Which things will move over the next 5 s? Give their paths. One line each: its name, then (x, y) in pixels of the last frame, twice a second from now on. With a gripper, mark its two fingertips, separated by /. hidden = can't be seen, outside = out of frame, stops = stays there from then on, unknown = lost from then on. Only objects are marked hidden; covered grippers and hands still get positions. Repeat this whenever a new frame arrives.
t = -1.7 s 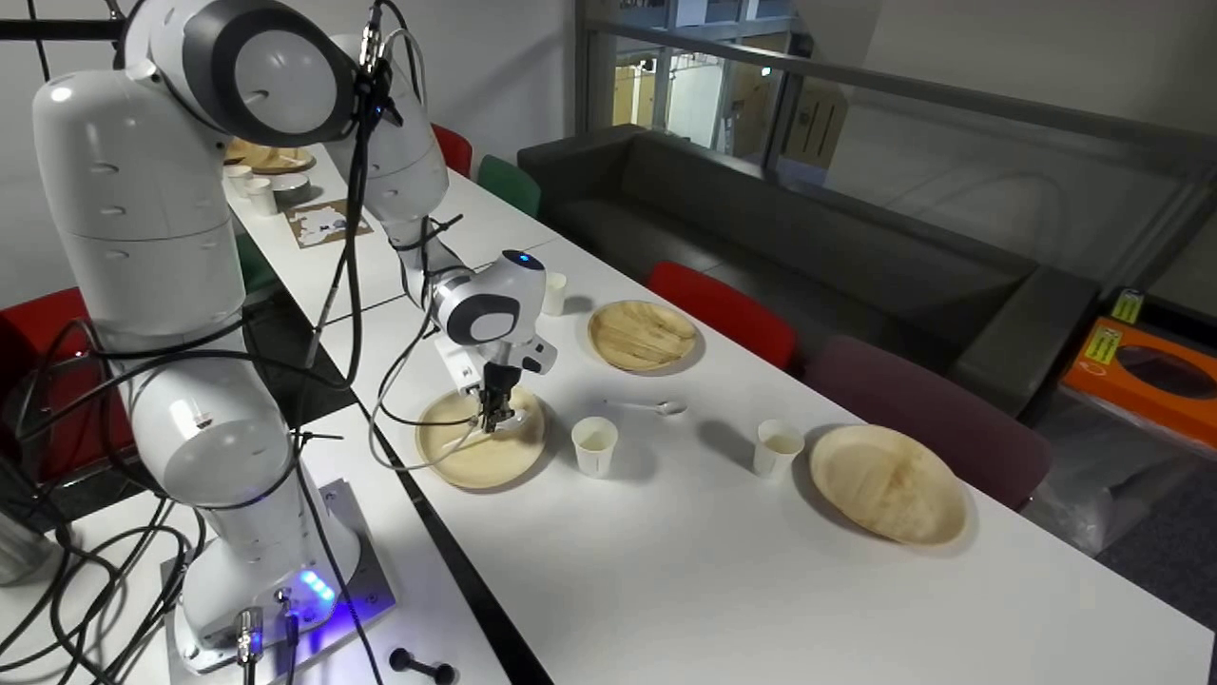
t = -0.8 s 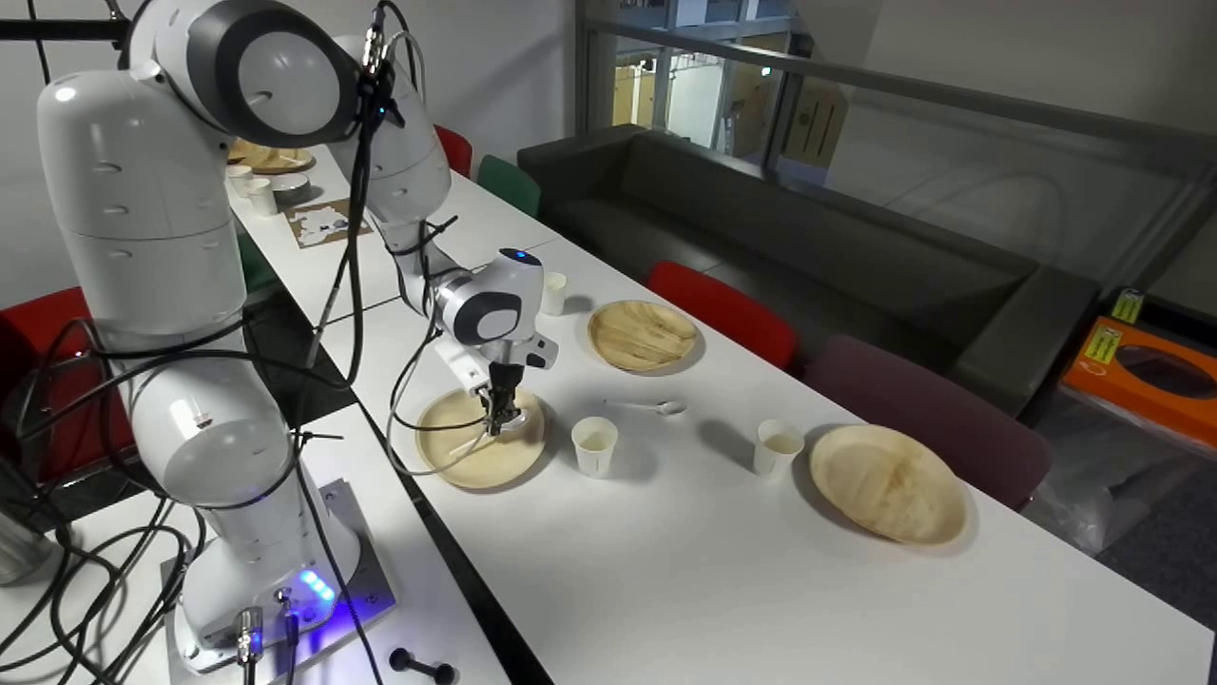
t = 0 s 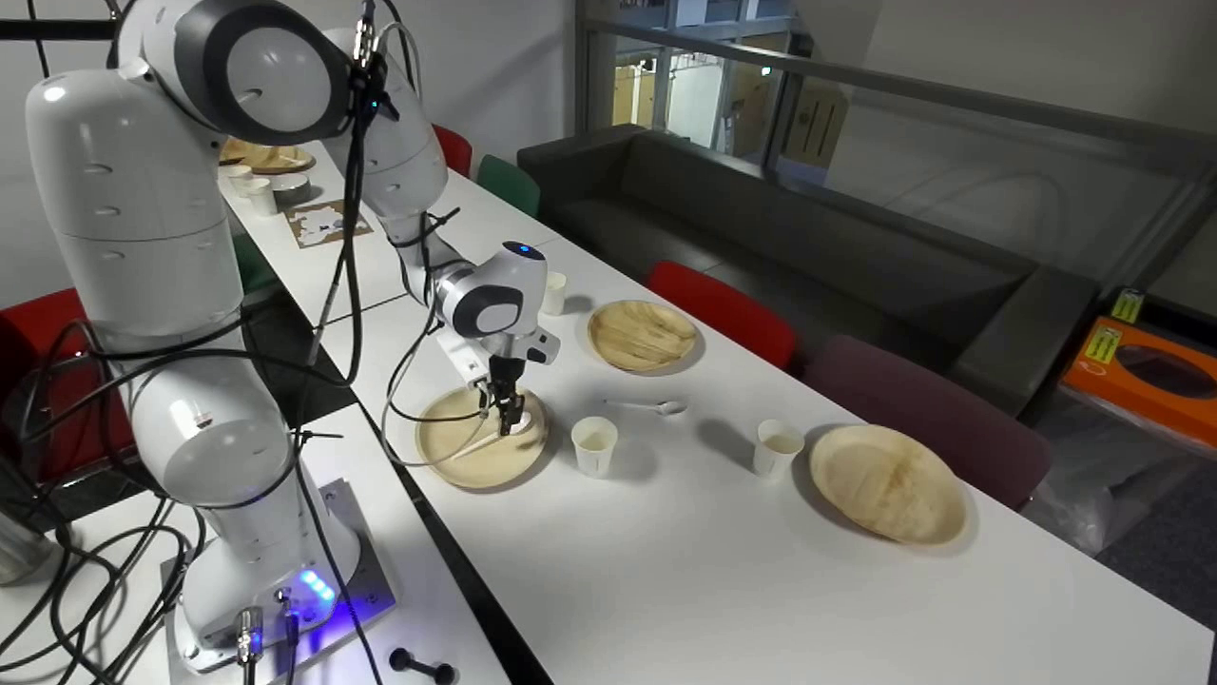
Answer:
gripper: (504, 435)/(486, 410) (500, 394)/(485, 362) (529, 342)/(518, 310) (534, 339)/(523, 307) (568, 328)/(559, 295) (620, 326)/(615, 293) (638, 354)/(634, 322) (653, 379)/(649, 349) (664, 403)/(664, 373) (666, 403)/(665, 374) (653, 410)/(653, 382)

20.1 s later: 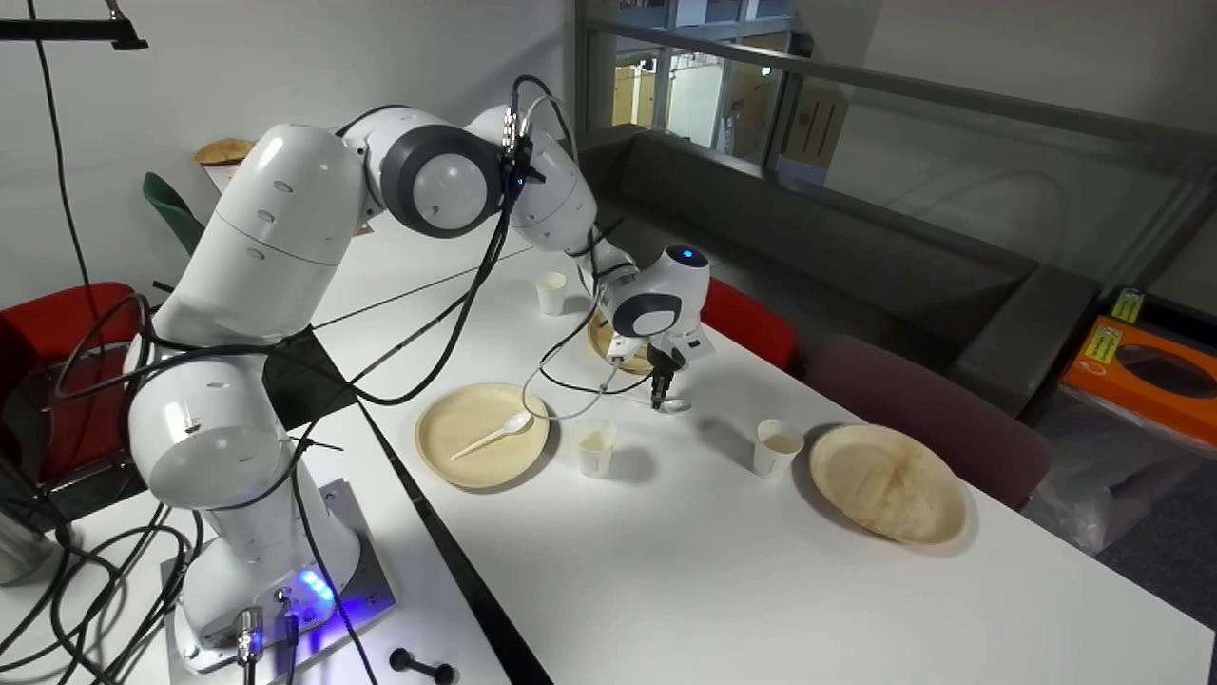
white plastic spoon: (656, 401) (656, 401) (658, 400) (657, 400) (651, 399) (671, 394) (667, 391) (663, 364) (658, 328) (674, 320) (706, 317)
gripper: (657, 409)/(658, 400) (657, 407)/(658, 401) (658, 404)/(659, 402) (655, 404)/(655, 402) (650, 404)/(650, 401) (675, 395)/(675, 392) (669, 395)/(669, 392) (672, 364)/(673, 361) (659, 326)/(661, 324) (674, 325)/(676, 323) (710, 314)/(713, 313)

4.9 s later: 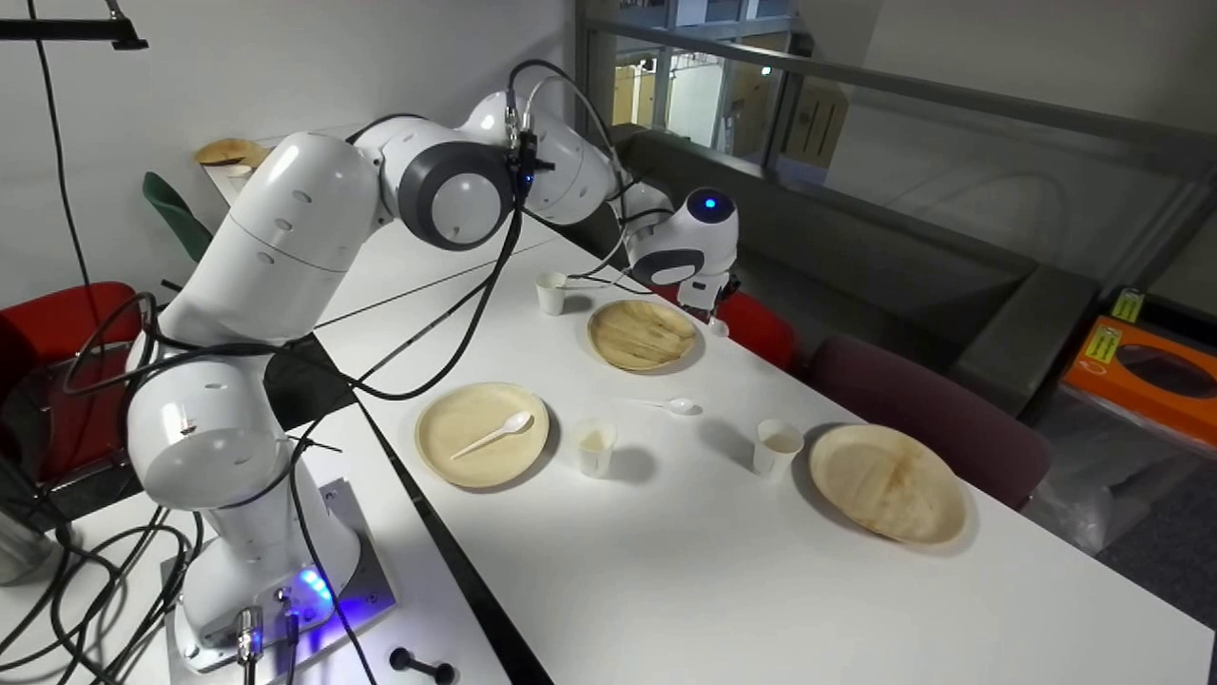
white plastic spoon: (707, 318) (700, 314) (696, 320) (693, 326) (691, 323) (690, 318) (688, 312) (683, 319) (677, 326) (660, 328) (639, 325)
gripper: (708, 316)/(711, 314) (699, 312)/(702, 311) (689, 315)/(692, 314) (692, 331)/(695, 331) (693, 309)/(697, 309) (689, 303)/(693, 303) (687, 309)/(691, 309) (680, 313)/(684, 313) (676, 329)/(679, 330) (655, 330)/(658, 331) (635, 324)/(638, 324)

